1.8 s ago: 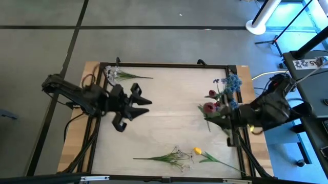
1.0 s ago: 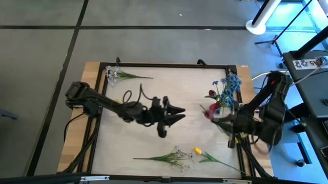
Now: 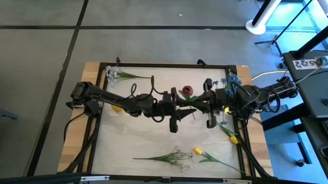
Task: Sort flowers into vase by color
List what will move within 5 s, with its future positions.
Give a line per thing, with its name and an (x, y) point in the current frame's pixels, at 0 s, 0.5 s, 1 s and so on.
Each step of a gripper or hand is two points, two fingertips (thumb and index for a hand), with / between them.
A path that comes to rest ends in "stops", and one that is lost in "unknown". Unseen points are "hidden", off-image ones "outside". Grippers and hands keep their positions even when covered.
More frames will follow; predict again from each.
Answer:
dark red flower: (189, 97) (192, 97) (195, 97) (204, 91) (218, 80) (219, 83) (220, 85) (217, 88) (215, 91) stops
dark red flower: (213, 96) (213, 96) (213, 96) (213, 96) (213, 96) (213, 96) (211, 91) (210, 90) stops
robot's left gripper: (195, 105)/(195, 110) (188, 109)/(188, 109) (186, 109)/(186, 110) (165, 96)/(166, 102) (166, 96)/(167, 100) (164, 103)/(165, 107) (162, 103)/(162, 107) (162, 103)/(162, 107) (158, 103)/(159, 107) (156, 110)/(157, 114) (160, 143)/(160, 146)
robot's right gripper: (187, 103)/(187, 102) (190, 105)/(189, 96) (188, 95)/(188, 93) (216, 64)/(216, 64) (218, 72)/(218, 72) (215, 78)/(215, 78) (216, 77)/(216, 77) (215, 82)/(215, 82) (212, 91)/(213, 90) (215, 90)/(219, 84) (220, 81)/(223, 72)

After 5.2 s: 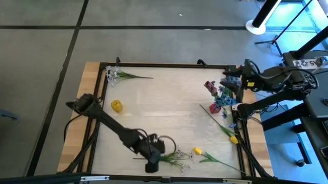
white flower sprig: (171, 159) (172, 155) (158, 122) (143, 88) (130, 78) (117, 74) (115, 73) (114, 72) (114, 72) (117, 77) (120, 84)
robot's left gripper: (161, 153)/(161, 159) (169, 153)/(169, 160) (168, 140)/(168, 140) (146, 97)/(146, 97) (118, 79)/(118, 79) (117, 80)/(117, 80) (116, 79)/(116, 79) (117, 76)/(117, 77) (117, 77)/(117, 77) (120, 83)/(120, 84) (120, 87)/(122, 89)
robot's right gripper: (220, 82)/(222, 73) (220, 84)/(222, 75) (220, 83)/(222, 75) (218, 80)/(221, 72) (214, 73)/(219, 67) (207, 69)/(213, 63) (207, 66)/(213, 60) (209, 64)/(216, 57) (208, 65)/(214, 58) stops

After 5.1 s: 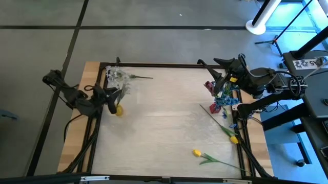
white flower sprig: (120, 86) (126, 88) (128, 90) (130, 91) (126, 88) (116, 82) (114, 87) (116, 84) (121, 84) (125, 84) (129, 85)
yellow glass vase: (117, 109) (117, 109) (117, 109) (117, 109) (117, 109) (117, 109) (119, 109) (127, 108) stops
robot's left gripper: (120, 88)/(122, 90) (118, 89)/(119, 92) (116, 93)/(117, 96) (119, 96)/(121, 102) (123, 91)/(127, 96) (121, 87)/(121, 87) (120, 92)/(120, 92) (123, 89)/(123, 89) (127, 96)/(129, 98) (112, 96)/(115, 100) (106, 78)/(109, 79)

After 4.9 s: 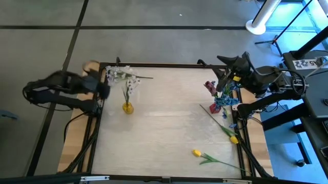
pale lavender-white flower sprig: (123, 75) (123, 75) (123, 75) (123, 75) (123, 75) (124, 76) (127, 67) (121, 68) (122, 72) (145, 89) (153, 90)
human hand: outside outside (102, 178)/(95, 176) (116, 168)/(108, 166) (119, 173)/(110, 171) outside outside outside outside outside outside
robot's left gripper: (108, 86)/(111, 88) (119, 49)/(121, 50) (115, 41)/(117, 40) (120, 60)/(122, 58) (123, 76)/(125, 73) (120, 85)/(121, 83) (125, 62)/(125, 62) (128, 43)/(128, 43) (126, 69)/(126, 69) (154, 80)/(154, 80) (160, 80)/(160, 81)
robot's right gripper: (210, 64)/(217, 57) (211, 61)/(218, 53) (208, 66)/(215, 56) (205, 71)/(214, 58) (195, 82)/(201, 70) (192, 80)/(197, 68) (195, 77)/(202, 64) (199, 79)/(204, 66) (186, 94)/(190, 80) (159, 103)/(167, 88) (160, 92)/(161, 90)

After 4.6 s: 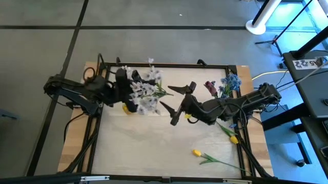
pale lavender-white flower sprig: (150, 92) (154, 90) (158, 88) (158, 86) (138, 88) (118, 90) (118, 90) (119, 89) (120, 89) (122, 89) (126, 92)
robot's left gripper: (156, 82)/(156, 82) (158, 79)/(158, 81) (157, 87)/(158, 95) (169, 96)/(168, 103) (149, 89)/(149, 90) (126, 97)/(127, 98) (131, 95)/(132, 95) (129, 92)/(129, 92) (127, 93)/(128, 94) (124, 94)/(126, 98) (110, 102)/(111, 106)
robot's right gripper: (160, 100)/(168, 86) (161, 92)/(161, 91) (164, 97)/(164, 96) (161, 102)/(162, 101) (167, 109)/(169, 99) (182, 103)/(186, 93) (182, 101)/(186, 91) (182, 103)/(186, 94) (182, 103)/(186, 94) (183, 117)/(185, 107) (187, 128)/(188, 118)

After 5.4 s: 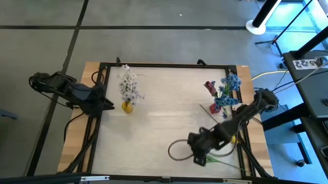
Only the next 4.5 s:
yellow tulip: (213, 159) (213, 159) (204, 153) (176, 121) (163, 113) (154, 112) (152, 109) (147, 105) (128, 98) (119, 90)
robot's left gripper: (113, 106)/(114, 109) (116, 98)/(117, 102) (119, 98)/(119, 102) (114, 89)/(110, 95) (136, 105)/(133, 112) (151, 111)/(150, 118) (155, 103)/(155, 110) (153, 106)/(153, 106) (130, 101)/(130, 102) (120, 86)/(120, 86)
robot's right gripper: (193, 155)/(195, 146) (203, 163)/(205, 156) (198, 155)/(198, 155) (170, 121)/(170, 121) (160, 112)/(160, 112) (152, 108)/(152, 108) (147, 107)/(147, 106) (147, 110)/(148, 105) (159, 120)/(161, 106) (163, 121)/(166, 107)

